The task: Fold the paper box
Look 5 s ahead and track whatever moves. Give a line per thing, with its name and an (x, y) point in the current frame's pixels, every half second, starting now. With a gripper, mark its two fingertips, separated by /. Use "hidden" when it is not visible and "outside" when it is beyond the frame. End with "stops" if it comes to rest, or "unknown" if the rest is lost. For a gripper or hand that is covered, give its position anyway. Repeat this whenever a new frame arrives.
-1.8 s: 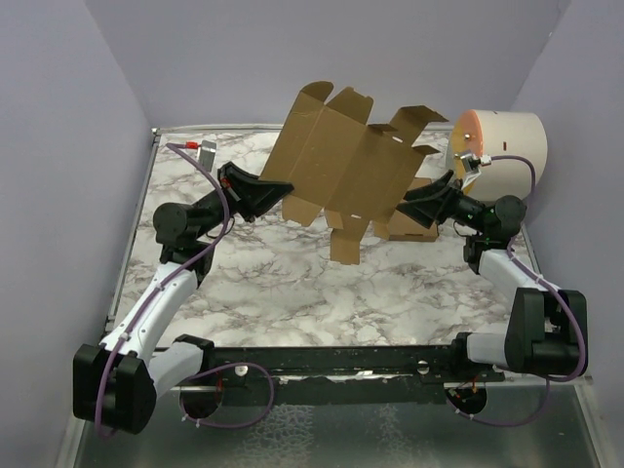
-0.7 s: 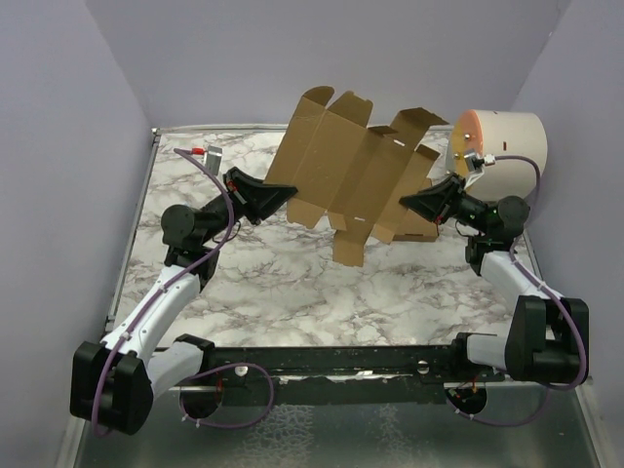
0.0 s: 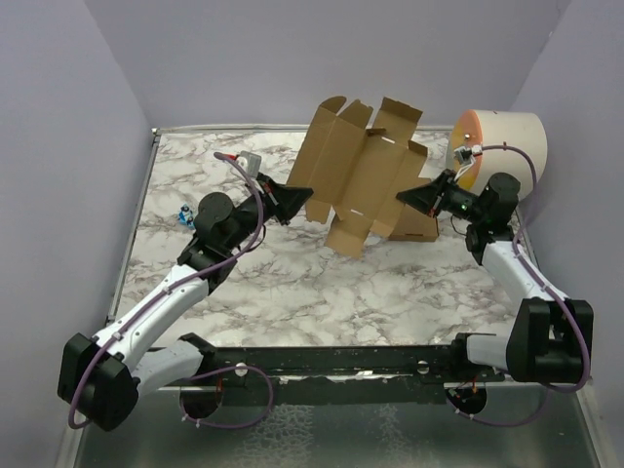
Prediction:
brown cardboard box: (359, 173) (355, 191) (346, 216) (331, 234) (323, 243) (324, 245) (328, 245) (330, 245) (328, 234) (326, 229) (326, 238)
robot's left gripper: (312, 189)/(312, 190) (318, 201)/(318, 201) (310, 228)/(311, 228) (291, 234)/(291, 234) (285, 231)/(285, 231) (289, 219)/(289, 220) (290, 230)/(290, 230) (291, 228)/(291, 228) (293, 215)/(293, 216) (302, 225)/(302, 225) (303, 236)/(303, 237)
robot's right gripper: (399, 192)/(400, 192) (393, 200)/(394, 200) (378, 236)/(380, 236) (370, 245)/(376, 245) (378, 225)/(387, 210) (391, 227)/(400, 203) (390, 225)/(398, 207) (387, 223)/(391, 216) (388, 213)/(388, 212) (368, 217)/(369, 215) (370, 222)/(370, 220)

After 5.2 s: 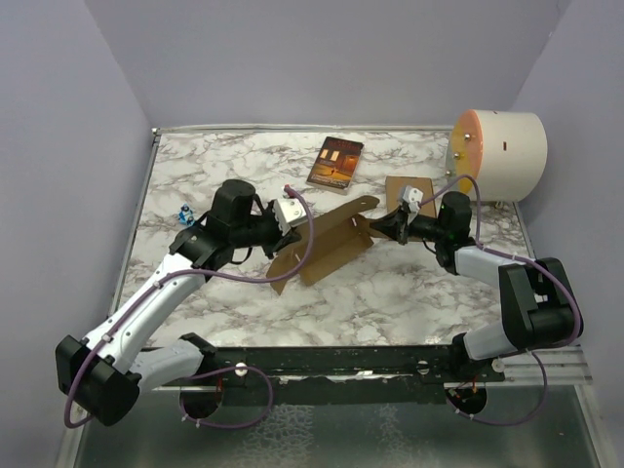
robot's left gripper: (302, 237)/(302, 237) (305, 240)/(306, 241) (300, 235)/(301, 235) (300, 234)/(300, 235) (303, 237)/(303, 237) (304, 237)/(304, 237) (307, 239)/(307, 239) (308, 239)/(308, 239) (308, 215)/(308, 215) (314, 236)/(314, 236) (313, 233)/(314, 234)
robot's right gripper: (370, 224)/(371, 223) (372, 231)/(373, 229) (372, 233)/(373, 231) (373, 235)/(373, 233) (373, 237)/(373, 234) (378, 241)/(379, 232) (379, 243)/(381, 229) (381, 231)/(382, 229) (378, 231)/(379, 229) (374, 232)/(375, 230) (379, 230)/(381, 226)

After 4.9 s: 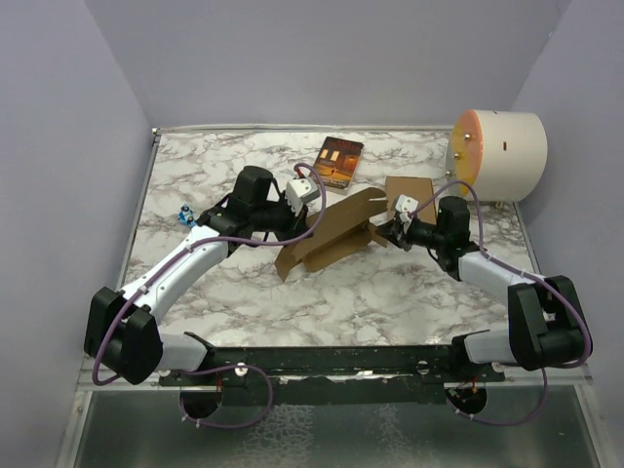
robot's right gripper: (376, 231)/(378, 227) (381, 235)/(384, 226) (401, 228)/(409, 206) (405, 204)/(407, 201) (391, 222)/(394, 214) (382, 233)/(385, 222) (380, 238)/(383, 227) (378, 237)/(381, 227) (372, 237)/(377, 228) (364, 231)/(370, 222) (358, 228)/(361, 222)

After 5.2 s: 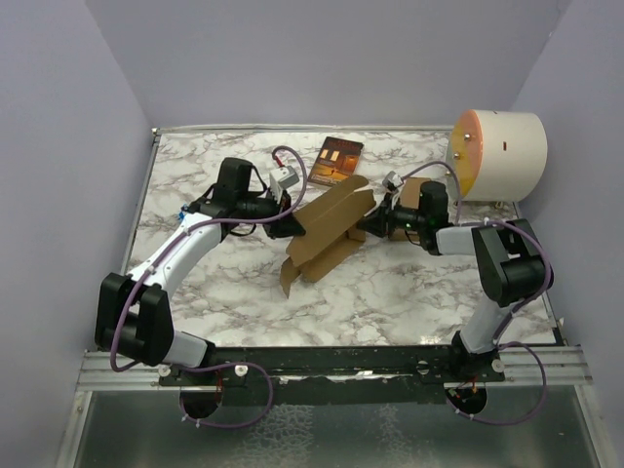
brown cardboard box: (328, 230) (329, 216) (341, 229) (347, 247) (338, 262) (335, 270) (336, 272) (337, 268) (341, 259) stops
robot's left gripper: (306, 230)/(306, 231) (292, 214)/(303, 226) (264, 201)/(287, 213) (261, 207)/(285, 217) (273, 224)/(293, 231) (277, 246)/(296, 247) (294, 257)/(295, 257) (296, 251)/(296, 251) (303, 241)/(304, 241) (300, 241)/(300, 241) (303, 235)/(303, 236)
robot's right gripper: (357, 225)/(358, 222) (358, 209)/(359, 207) (374, 218)/(375, 217) (373, 236)/(374, 234) (364, 247)/(366, 244) (366, 252)/(367, 249) (366, 254)/(368, 250) (371, 252)/(373, 246) (373, 246)/(375, 240) (371, 244)/(375, 235) (372, 242)/(373, 239)

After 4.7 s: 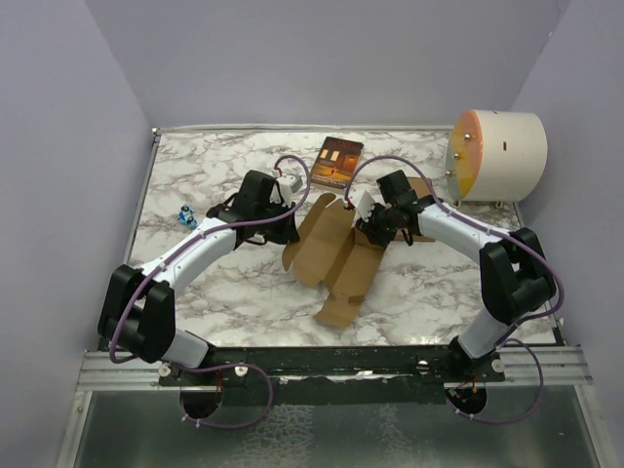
robot's left gripper: (299, 238)/(299, 239) (305, 236)/(305, 236) (306, 233)/(306, 233) (305, 231)/(306, 232) (307, 225)/(307, 226) (305, 226)/(305, 227) (308, 226)/(309, 226) (316, 233)/(316, 233) (314, 224)/(315, 224) stops
robot's right gripper: (371, 241)/(375, 232) (374, 238)/(374, 236) (371, 238)/(372, 236) (366, 245)/(371, 234) (370, 243)/(376, 231) (382, 247)/(383, 245) (393, 267)/(392, 266) (377, 248)/(377, 246) (395, 240)/(396, 221) (368, 237)/(378, 219) (374, 234)/(377, 230)

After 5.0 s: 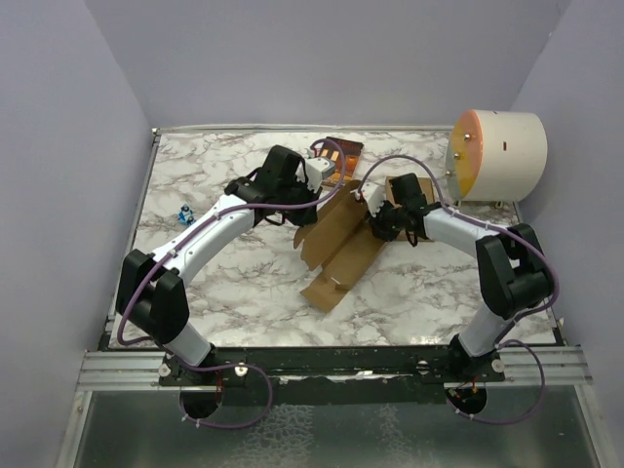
robot's right gripper: (374, 233)/(376, 230) (371, 237)/(376, 229) (371, 230)/(383, 210) (373, 238)/(377, 232) (376, 230)/(377, 228) (378, 231)/(379, 229) (374, 237)/(379, 229) (372, 235)/(379, 226) (379, 234)/(381, 232) stops

